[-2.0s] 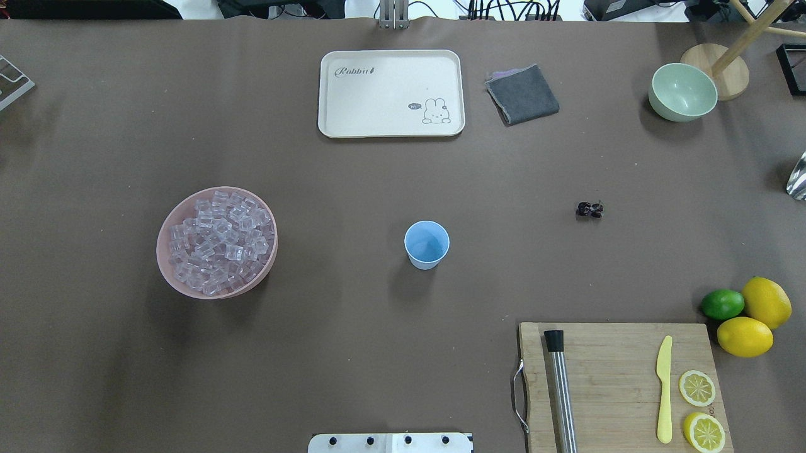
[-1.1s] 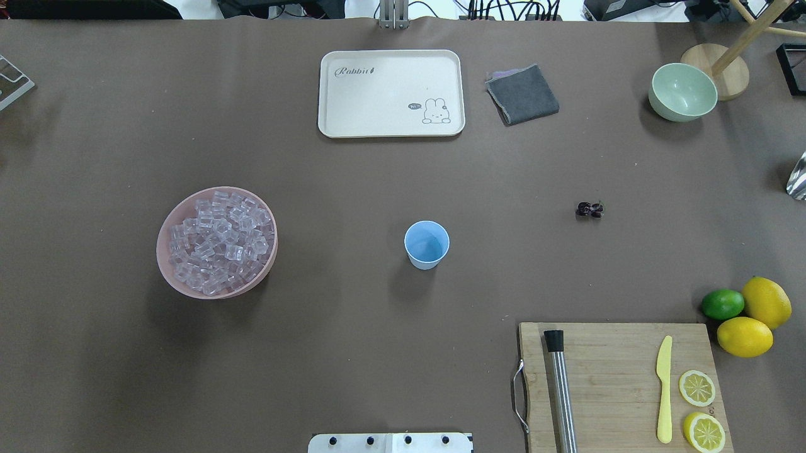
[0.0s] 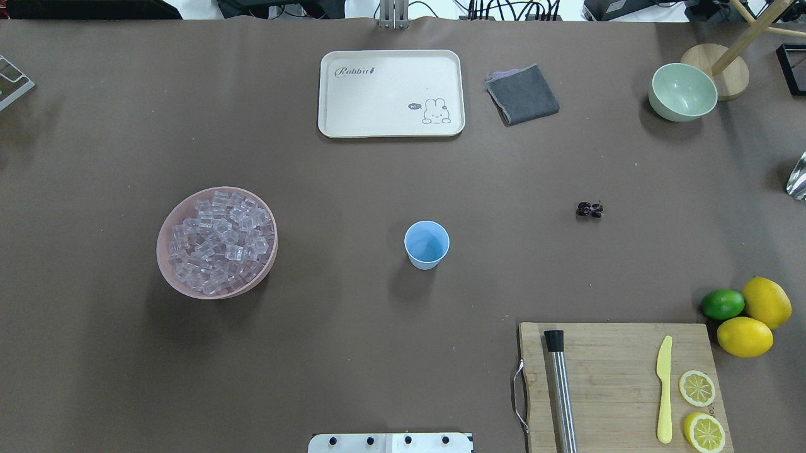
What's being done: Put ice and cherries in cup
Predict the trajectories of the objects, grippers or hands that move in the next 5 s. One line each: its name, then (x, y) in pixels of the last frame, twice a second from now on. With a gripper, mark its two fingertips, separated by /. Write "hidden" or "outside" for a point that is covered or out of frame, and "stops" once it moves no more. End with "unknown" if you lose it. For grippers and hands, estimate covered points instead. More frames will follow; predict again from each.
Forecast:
robot's left gripper: outside outside outside (40, 121)/(84, 138) (138, 170)/(182, 192) (177, 218)/(218, 244) (178, 232)/(218, 261) (173, 244)/(211, 274) (174, 253)/(212, 284) (178, 259)/(215, 289) (186, 261)/(223, 291)

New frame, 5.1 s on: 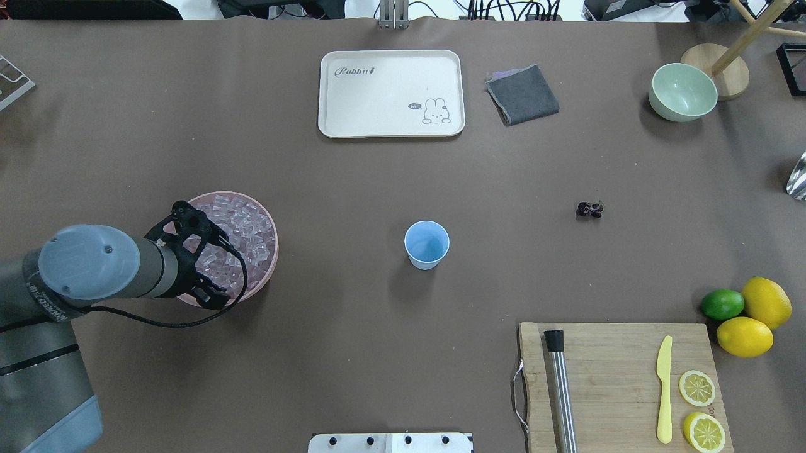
clear ice cube: (212, 267) (214, 271) (212, 274) (210, 274) (207, 271) (218, 262) (229, 253) (268, 245) (330, 241) (365, 240) (398, 235)
robot's left gripper: (187, 261)/(224, 291) (193, 261)/(227, 288) (202, 267)/(221, 282) (202, 265)/(221, 280) (203, 260)/(223, 275) (199, 247)/(219, 262) (219, 231)/(241, 243) (272, 224)/(296, 232) (335, 231)/(360, 237) (368, 227)/(393, 231) (399, 221)/(424, 225)

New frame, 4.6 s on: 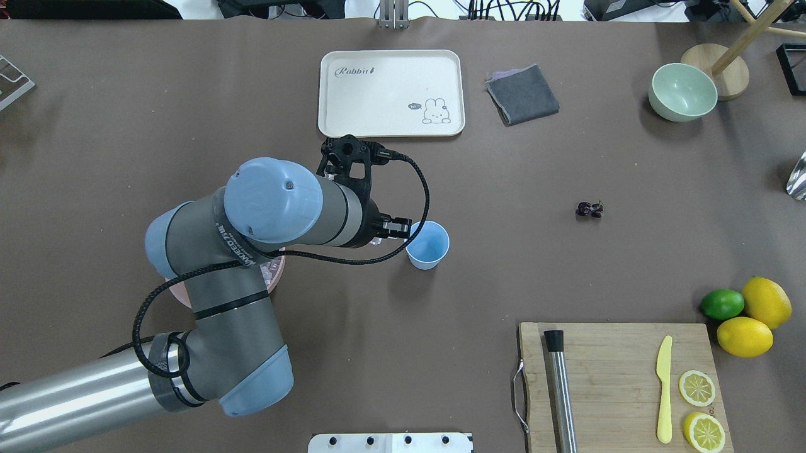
clear ice cube: (375, 239) (398, 235) hidden hidden hidden hidden (426, 248) stops
robot's left gripper: (378, 225)/(403, 229) (408, 224)/(433, 228) (420, 228)/(444, 232) (424, 228)/(448, 232) (414, 232)/(463, 239) (411, 234)/(459, 242) (352, 234)/(401, 244) (255, 242)/(303, 259) (210, 258)/(250, 279) (223, 268)/(239, 277) (228, 268)/(245, 277)

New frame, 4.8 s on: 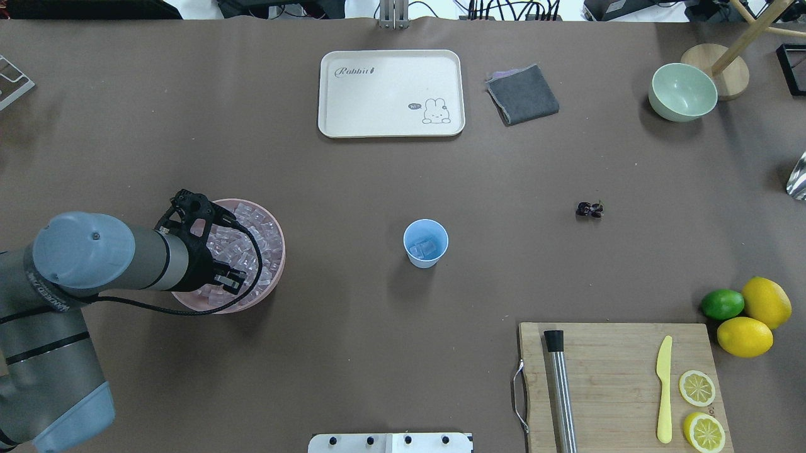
clear ice cube: (236, 268) (234, 269) (233, 269) hidden (272, 247) (336, 242) (401, 237) hidden hidden hidden (426, 248)
robot's left gripper: (227, 268)/(244, 277) (231, 270)/(243, 276) (232, 268)/(243, 274) (232, 254)/(244, 260) (285, 229)/(298, 231) (359, 222)/(372, 222) (412, 222)/(425, 221) (425, 225)/(439, 225) (420, 231)/(433, 231) (419, 239)/(432, 239) (417, 248)/(442, 248)

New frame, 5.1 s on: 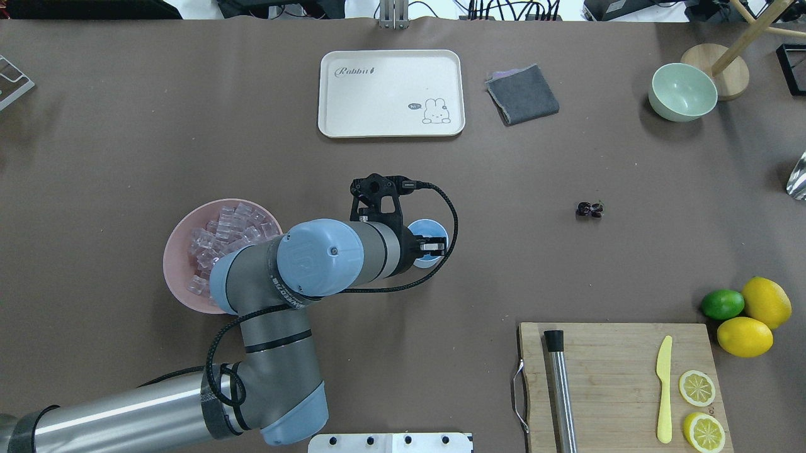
robot's left gripper: (417, 250)/(443, 250) (395, 258)/(446, 259) (283, 229)/(339, 241) (105, 179)/(161, 198) outside outside outside stops
robot's right gripper: outside outside outside outside outside outside (711, 162)/(761, 161) (613, 188)/(660, 185) (580, 208)/(625, 203) (581, 216)/(612, 211) (587, 215)/(606, 211)

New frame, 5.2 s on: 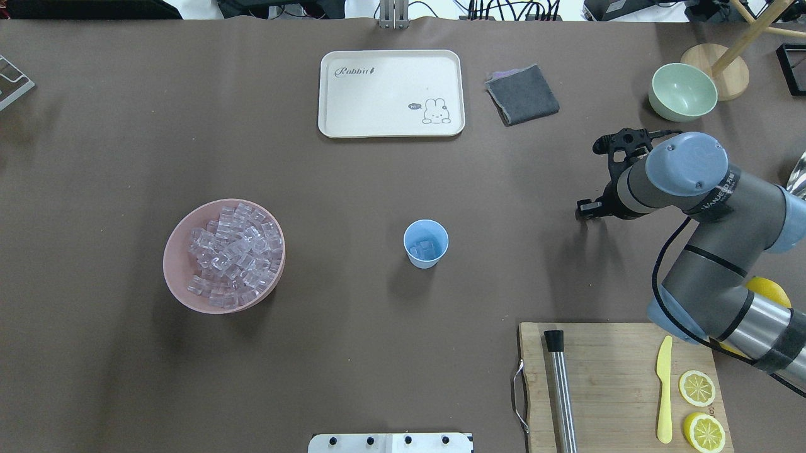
dark cherries: (589, 210) (589, 210) (590, 210) (591, 212) (590, 209) (566, 192) (519, 185) (460, 207) (425, 236) hidden hidden
robot's right gripper: (586, 214)/(605, 210) (587, 209)/(604, 206) (585, 205)/(601, 202) (587, 204)/(600, 201) (592, 196)/(593, 196) (570, 180)/(571, 180) (520, 171)/(521, 171) (439, 199)/(440, 200) (422, 221)/(423, 221) (420, 239)/(421, 239) (421, 241)/(423, 242)

